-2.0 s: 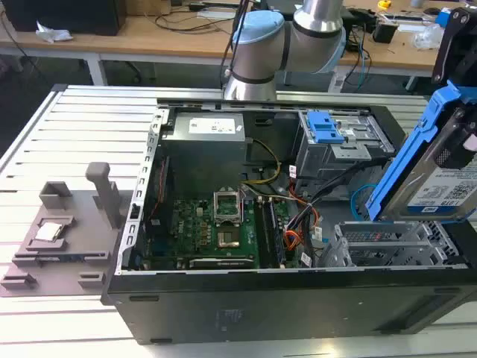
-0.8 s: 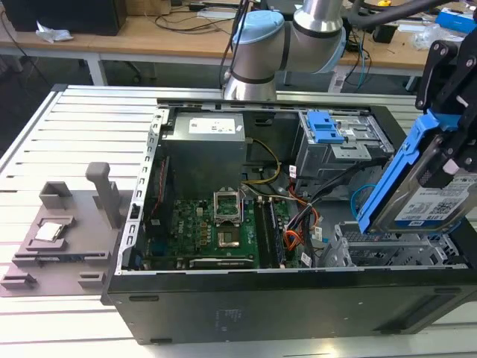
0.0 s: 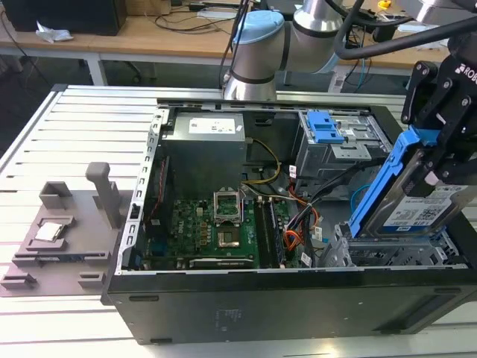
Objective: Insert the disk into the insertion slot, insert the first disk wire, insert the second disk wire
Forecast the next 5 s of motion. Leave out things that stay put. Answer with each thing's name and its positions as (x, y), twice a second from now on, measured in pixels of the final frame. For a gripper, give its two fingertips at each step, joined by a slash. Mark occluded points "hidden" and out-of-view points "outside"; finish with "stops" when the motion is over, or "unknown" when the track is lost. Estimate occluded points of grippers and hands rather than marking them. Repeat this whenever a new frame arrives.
hard disk in blue caddy: (420, 187) (413, 191) (407, 196) (402, 201) (399, 206) (396, 211) (394, 215) (392, 219) (387, 226) (385, 230) (385, 230)
gripper: (401, 170)/(412, 190) (396, 173)/(406, 192) (389, 180)/(399, 199) (387, 185)/(396, 204) (382, 191)/(392, 210) (379, 197)/(388, 215) (376, 201)/(384, 220) (373, 205)/(381, 224) (373, 205)/(382, 225) (372, 203)/(383, 227) (381, 192)/(392, 216)

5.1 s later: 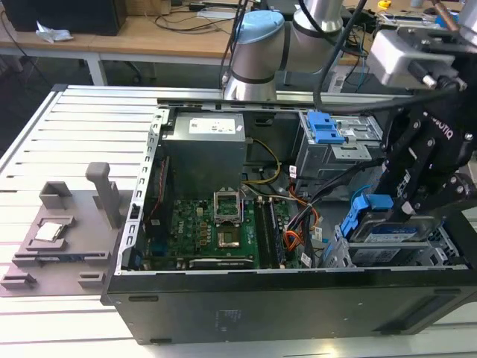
hard disk in blue caddy: (385, 230) (376, 247) stops
gripper: (382, 190)/(393, 214) (382, 188)/(393, 211) (386, 199)/(386, 201) (386, 203)/(386, 204) (387, 210)/(387, 211) (388, 212)/(388, 212) (388, 212)/(388, 212) (388, 212)/(388, 212) (384, 205)/(391, 220) (399, 203)/(407, 216) (397, 195)/(403, 208)

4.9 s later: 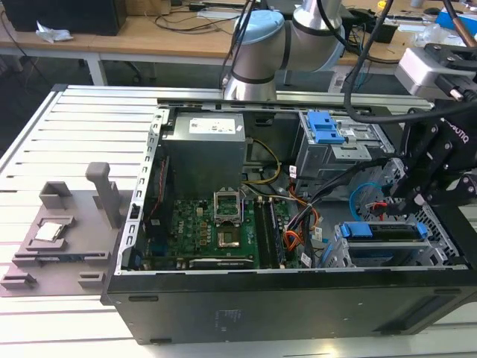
gripper: (397, 195)/(404, 208) (394, 198)/(400, 211) (392, 199)/(398, 211) (390, 199)/(396, 212) (392, 204)/(394, 208) (393, 206)/(395, 211) (395, 213)/(397, 217) (395, 216)/(397, 220) (395, 217)/(397, 221) (396, 220)/(398, 224) (396, 221)/(398, 225)

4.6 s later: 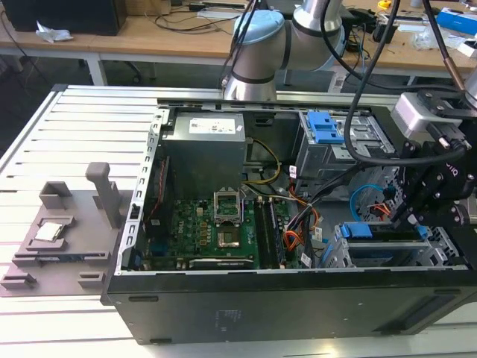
gripper: (396, 221)/(398, 225) (396, 221)/(398, 225) (396, 218)/(400, 227) (400, 212)/(405, 221) (413, 203)/(413, 204) (422, 192)/(422, 192) (422, 192)/(422, 192) (422, 191)/(422, 192) (418, 186)/(426, 198) (417, 183)/(428, 201) (408, 182)/(420, 198)

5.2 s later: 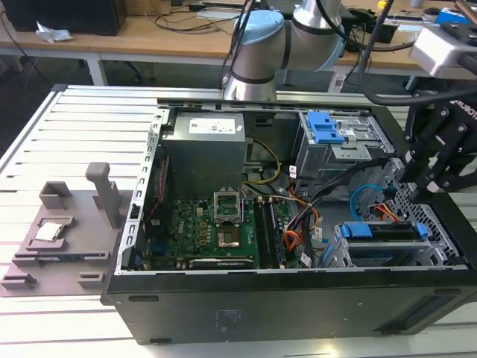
gripper: (400, 179)/(411, 195) (384, 179)/(395, 195) (378, 184)/(388, 200) (379, 186)/(386, 198) (381, 190)/(384, 194) (385, 197)/(387, 201) (388, 206)/(390, 210) (386, 210)/(388, 214) (384, 213)/(386, 217) (383, 217)/(385, 221) (382, 218)/(385, 222)

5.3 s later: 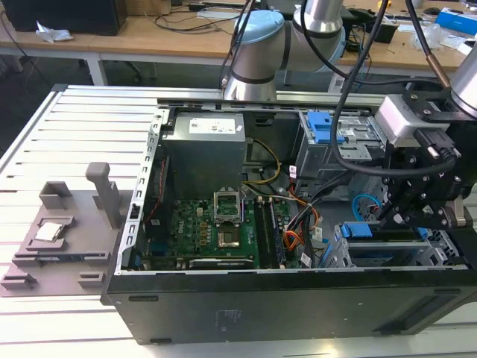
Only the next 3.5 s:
gripper: (382, 218)/(384, 222) (381, 218)/(383, 222) (380, 221)/(382, 225) (379, 222)/(381, 227) (379, 220)/(383, 228) (386, 209)/(391, 218) (389, 209)/(391, 213) (394, 204)/(395, 205)

